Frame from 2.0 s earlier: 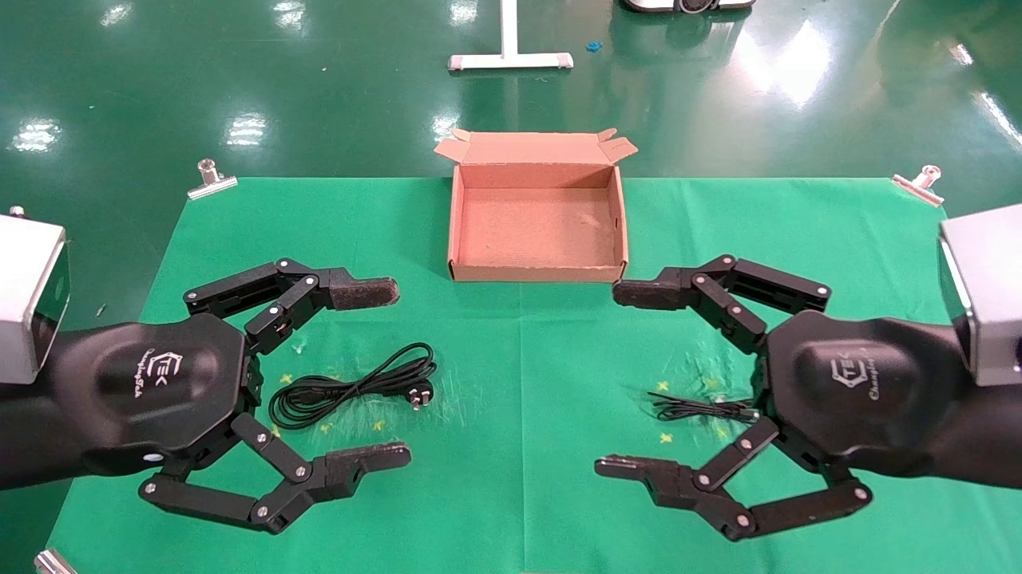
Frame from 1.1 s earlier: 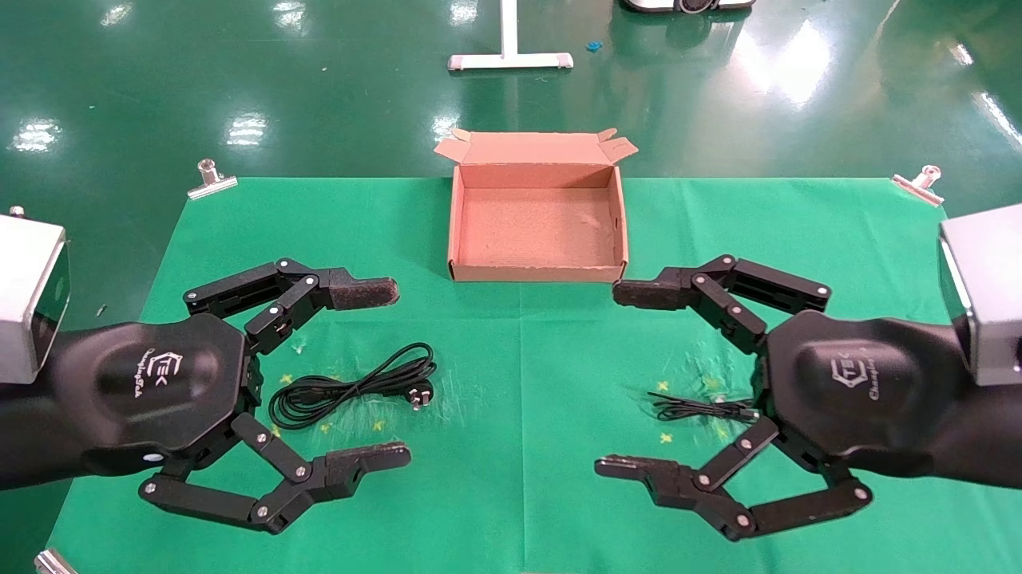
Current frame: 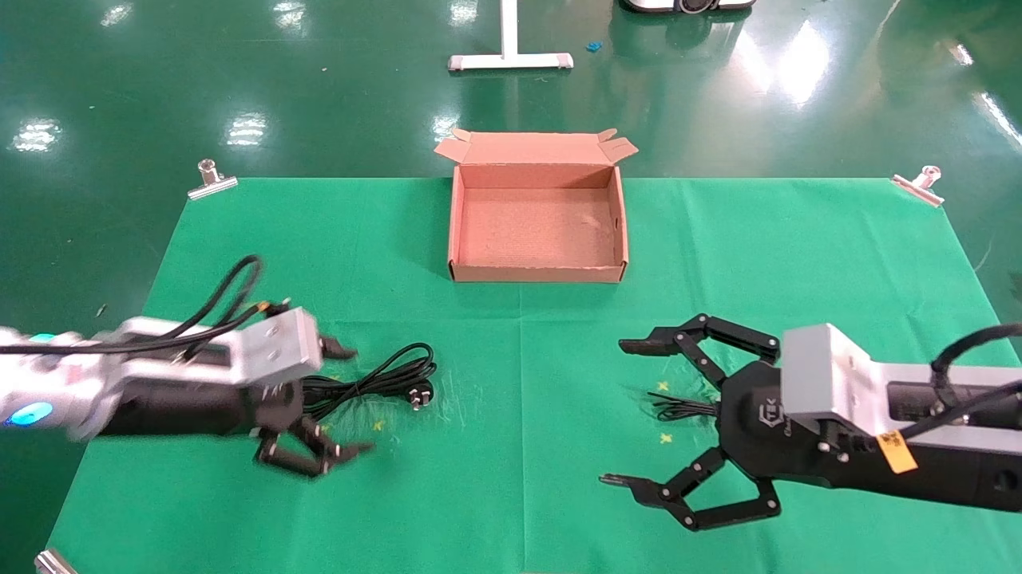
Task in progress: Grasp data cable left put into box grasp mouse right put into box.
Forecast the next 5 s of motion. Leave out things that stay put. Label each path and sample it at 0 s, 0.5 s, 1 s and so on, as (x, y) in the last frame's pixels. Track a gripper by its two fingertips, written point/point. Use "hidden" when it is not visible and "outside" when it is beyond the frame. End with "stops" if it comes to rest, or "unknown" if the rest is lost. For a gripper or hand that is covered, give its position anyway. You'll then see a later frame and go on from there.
black coiled power cable: (353, 387) (353, 387) (353, 387) (353, 387) (353, 387) (353, 387) (353, 387) (353, 385) (352, 377) (353, 357) (405, 290)
black wired mouse: hidden hidden hidden hidden (854, 389) hidden hidden hidden hidden hidden (835, 370)
robot's left gripper: (364, 447)/(356, 375) (351, 404)/(339, 343) (355, 402)/(341, 342) (353, 402)/(339, 343) (353, 402)/(339, 343) (353, 402)/(339, 343) (353, 402)/(339, 344) (354, 398)/(342, 348) (355, 386)/(349, 360) (354, 372)/(351, 362) (393, 299)/(391, 291)
robot's right gripper: (625, 462)/(638, 361) (642, 459)/(655, 358) (651, 454)/(665, 353) (671, 455)/(683, 365) (706, 434)/(715, 365) (692, 418)/(704, 355) (696, 417)/(709, 355) (694, 414)/(705, 358) (692, 402)/(699, 369) (693, 387)/(695, 376) (712, 316)/(714, 312)

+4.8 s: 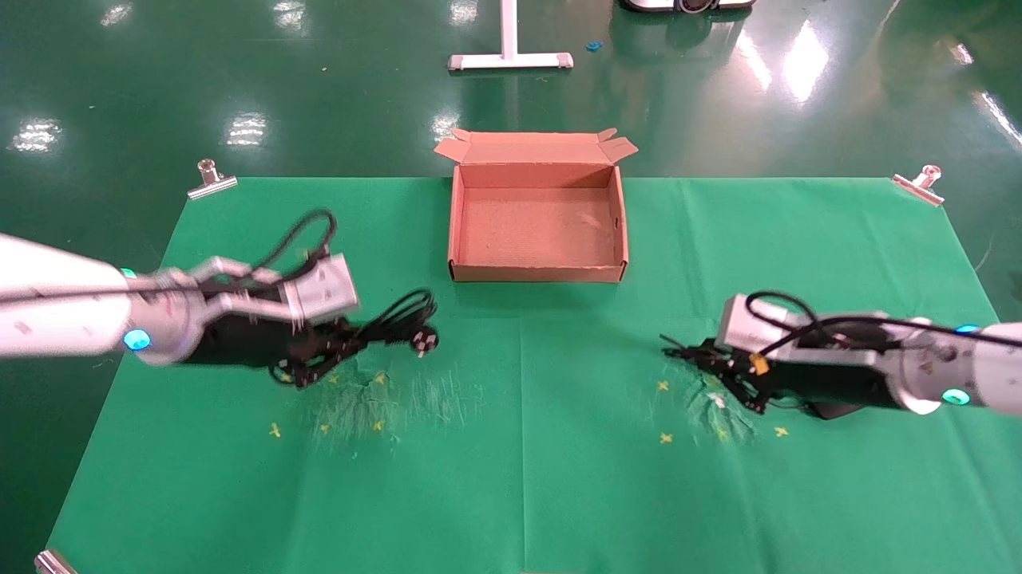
black coiled power cable: (356, 338) (479, 218) (519, 211) (542, 221) (540, 242) stops
black wired mouse: (840, 387) (827, 344) (816, 325) (801, 289) (725, 234) (597, 215) (546, 224) (546, 223) (543, 217) (539, 212) (534, 207)
robot's left gripper: (364, 341)/(362, 332) (473, 230)/(471, 222) (538, 217)/(537, 209) (527, 209)/(526, 198) (391, 147)/(381, 116) (352, 153)/(330, 97) (349, 160)/(323, 94) stops
robot's right gripper: (700, 356)/(701, 350) (747, 246)/(749, 242) (808, 200)/(810, 196) (823, 156)/(826, 152) (761, 101)/(764, 96) (579, 98)/(581, 94) (537, 137)/(539, 133) (565, 155)/(567, 152) (564, 158)/(569, 146) (560, 198)/(577, 164) (559, 262)/(588, 205)

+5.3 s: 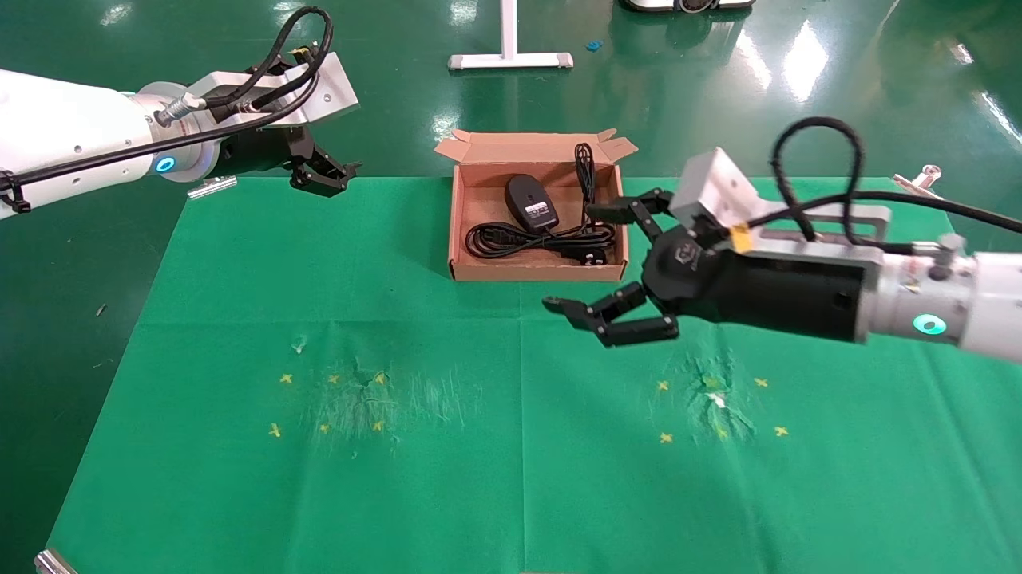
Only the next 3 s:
robot's left gripper: (350, 168)/(323, 102) (378, 249)/(351, 191) (418, 327)/(392, 267) (442, 377)/(419, 304) (413, 427)/(401, 313) (378, 457)/(374, 316) (388, 448)/(381, 315)
robot's right gripper: (563, 296)/(594, 228) (580, 356)/(606, 268) (618, 433)/(631, 310) (625, 446)/(635, 316) stops

